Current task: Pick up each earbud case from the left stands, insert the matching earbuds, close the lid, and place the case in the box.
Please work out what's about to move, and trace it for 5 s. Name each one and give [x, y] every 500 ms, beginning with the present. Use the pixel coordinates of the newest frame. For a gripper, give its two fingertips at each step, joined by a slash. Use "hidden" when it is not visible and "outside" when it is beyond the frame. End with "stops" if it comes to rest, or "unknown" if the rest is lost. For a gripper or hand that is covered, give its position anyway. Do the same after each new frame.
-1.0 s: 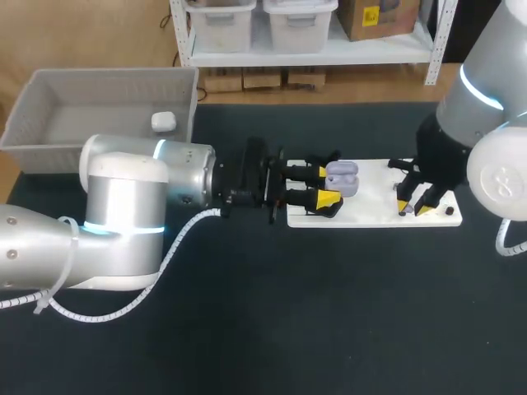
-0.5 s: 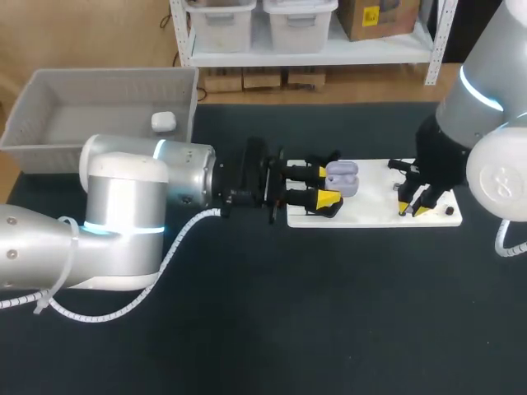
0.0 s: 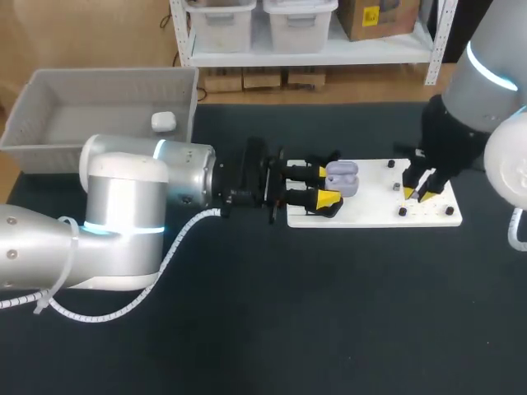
purple earbud: [414, 195] [414, 167] [369, 156] [358, 155] [351, 158] [341, 165] [340, 169] [340, 173] [339, 174] [337, 176] [335, 178]
robot's right gripper: [409, 198]/[418, 200] [408, 170]/[419, 171] [364, 159]/[374, 158] [352, 156]/[362, 155] [343, 166]/[353, 163] [335, 166]/[344, 163] [335, 171]/[343, 168] [334, 176]/[343, 172] [334, 176]/[343, 173] [333, 177]/[341, 174] [321, 168]/[358, 157]

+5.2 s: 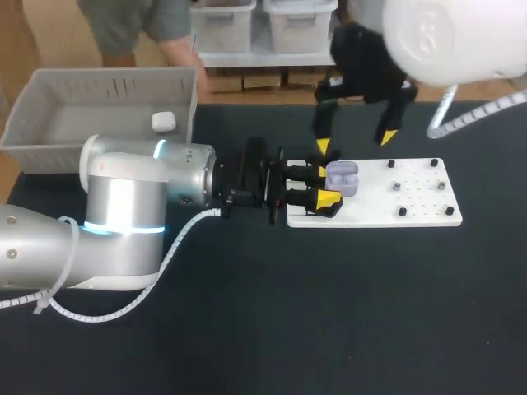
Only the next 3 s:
purple earbud case: [342, 179] [342, 179] [342, 179] [342, 181] [340, 181] [316, 169] [283, 151]
robot's left gripper: [340, 182]/[339, 194] [340, 182]/[339, 194] [340, 182]/[339, 194] [340, 182]/[339, 194] [340, 182]/[339, 194] [323, 169]/[324, 180] [234, 133]/[238, 143]
robot's right gripper: [326, 151]/[378, 144] [344, 140]/[398, 142] [344, 156]/[396, 157] [344, 170]/[397, 169] [348, 163]/[401, 163] [371, 152]/[429, 153] [373, 156]/[432, 157]

